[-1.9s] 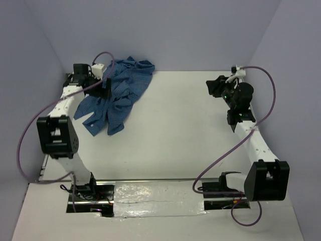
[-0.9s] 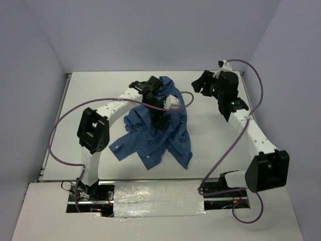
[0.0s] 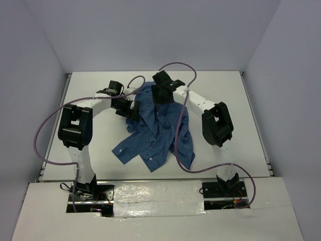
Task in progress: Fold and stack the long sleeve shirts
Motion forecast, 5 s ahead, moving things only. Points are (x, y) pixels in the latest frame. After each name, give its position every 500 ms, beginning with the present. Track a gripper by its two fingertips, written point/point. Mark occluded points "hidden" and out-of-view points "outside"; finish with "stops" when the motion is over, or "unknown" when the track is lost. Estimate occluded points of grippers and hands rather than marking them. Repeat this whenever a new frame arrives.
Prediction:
blue checked long sleeve shirt: (159, 129) (145, 115) (132, 102) (127, 96) (128, 97) (130, 97) (135, 96) (142, 113) stops
robot's left gripper: (129, 117)/(139, 121) (131, 104)/(131, 104) (92, 39)/(94, 40) (97, 69)/(111, 73) (124, 99)/(131, 109) (121, 104)/(124, 109) (101, 79)/(101, 79) (108, 79)/(109, 84) (106, 75)/(117, 85) (128, 112)/(133, 121) (125, 110)/(130, 116)
robot's right gripper: (157, 104)/(167, 103) (164, 105)/(164, 105) (171, 91)/(171, 91) (169, 95)/(169, 95) (171, 92)/(171, 92) (172, 98)/(172, 98) (178, 92)/(178, 92) (173, 92)/(173, 92) (179, 86)/(187, 91) (191, 109)/(200, 113) (193, 116)/(202, 120)

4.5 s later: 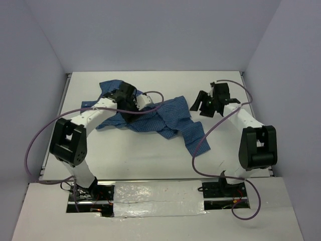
blue checked long sleeve shirt: (143, 113) (143, 113) (143, 113) (144, 113) (144, 113) (149, 115) (149, 116) (141, 106) (159, 50) (168, 62) (154, 107)
robot's left gripper: (128, 112)/(133, 121) (125, 110)/(130, 116) (125, 107)/(131, 114) (124, 112)/(130, 118) (123, 115)/(123, 115) (107, 110)/(107, 110) (102, 116)/(102, 116) (98, 108)/(98, 108) (95, 2)/(95, 2) (105, 43)/(105, 43) (107, 142)/(107, 142)
robot's right gripper: (191, 109)/(200, 113) (193, 116)/(202, 120) (191, 119)/(200, 123) (188, 120)/(197, 124) (191, 125)/(191, 125) (194, 126)/(194, 126) (187, 129)/(201, 132) (187, 119)/(187, 119) outside (234, 52)/(234, 52) (206, 132)/(206, 132)

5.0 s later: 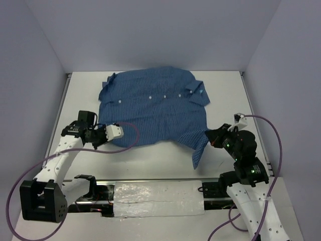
blue checked long sleeve shirt: (155, 108) (148, 98) (150, 41) (163, 73) (154, 103) (150, 91) (150, 58) (150, 59) (148, 103) (145, 115) (143, 114)
robot's left gripper: (107, 141)/(107, 141) (116, 69)/(116, 69) outside (108, 74)/(108, 74) (104, 141)/(104, 141) (100, 141)/(100, 141) (97, 32)/(97, 32) (91, 33)/(91, 33) (101, 133)/(101, 133) (98, 152)/(98, 152) (95, 139)/(95, 139)
robot's right gripper: (206, 131)/(206, 131) (186, 66)/(186, 66) outside (219, 69)/(219, 69) (201, 128)/(201, 128) (198, 130)/(198, 130) (216, 16)/(216, 16) (230, 19)/(230, 19) (209, 125)/(209, 125) (206, 135)/(206, 135) (199, 123)/(199, 123)

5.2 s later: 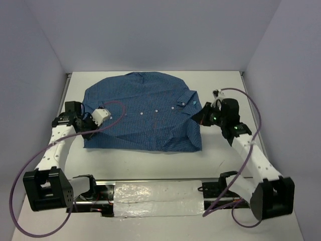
blue checked long sleeve shirt: (142, 113) (138, 107) (137, 106) (135, 105) (135, 104) (134, 103) (134, 104) (134, 104) (135, 105) (139, 112) (139, 113)
robot's left gripper: (96, 134)/(96, 134) (89, 125)/(89, 125) (88, 125)/(88, 125) (86, 116)/(86, 116) (87, 120)/(87, 120) (87, 118)/(87, 118) (63, 100)/(77, 100) (71, 134)/(84, 131) (80, 131)/(80, 131) (80, 141)/(87, 140) (99, 104)/(107, 107)
robot's right gripper: (193, 117)/(193, 117) (184, 86)/(184, 86) (180, 91)/(180, 91) (181, 88)/(181, 88) (178, 87)/(178, 87) (175, 76)/(175, 76) (172, 77)/(186, 79) (182, 117)/(194, 121) (185, 124)/(185, 124) (195, 137)/(196, 137) (193, 131)/(204, 136)

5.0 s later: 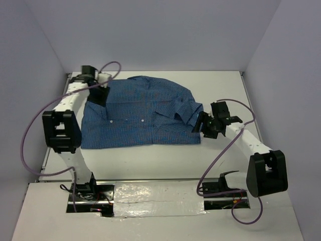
robot's left gripper: (97, 103)/(104, 106) (100, 107)/(102, 108) (102, 103)/(107, 105) (102, 105)/(105, 107) (98, 110)/(98, 110) (84, 120)/(84, 120) (105, 90)/(107, 91) (113, 105)/(116, 106) (136, 105)/(137, 108) (172, 118)/(170, 124) (177, 128)/(171, 133)
robot's right gripper: (193, 131)/(204, 136) (192, 131)/(202, 135) (191, 134)/(202, 137) (191, 133)/(201, 137) (191, 133)/(201, 136) (192, 133)/(202, 136) (193, 101)/(201, 103) (179, 97)/(190, 98) (180, 107)/(183, 107) (179, 113)/(179, 113) (178, 112)/(178, 112)

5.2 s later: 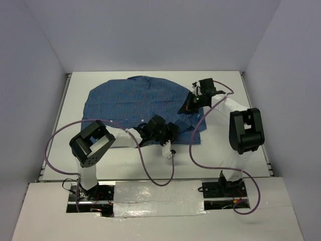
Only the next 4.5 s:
robot's left gripper: (178, 127)/(172, 132) (177, 123)/(177, 123) (174, 127)/(174, 127) (171, 135)/(168, 139) (162, 141)/(156, 146) (159, 156)/(154, 161) (164, 148)/(159, 152) (168, 152)/(164, 154) (165, 157)/(165, 157) (168, 139)/(168, 139)
robot's right gripper: (178, 113)/(178, 113) (177, 113)/(181, 115) (178, 125)/(184, 127) (181, 133)/(181, 133) (185, 130)/(194, 132) (175, 153)/(184, 154) (174, 153)/(177, 154) (175, 153)/(175, 154) (175, 161)/(176, 161) (176, 145)/(178, 145)

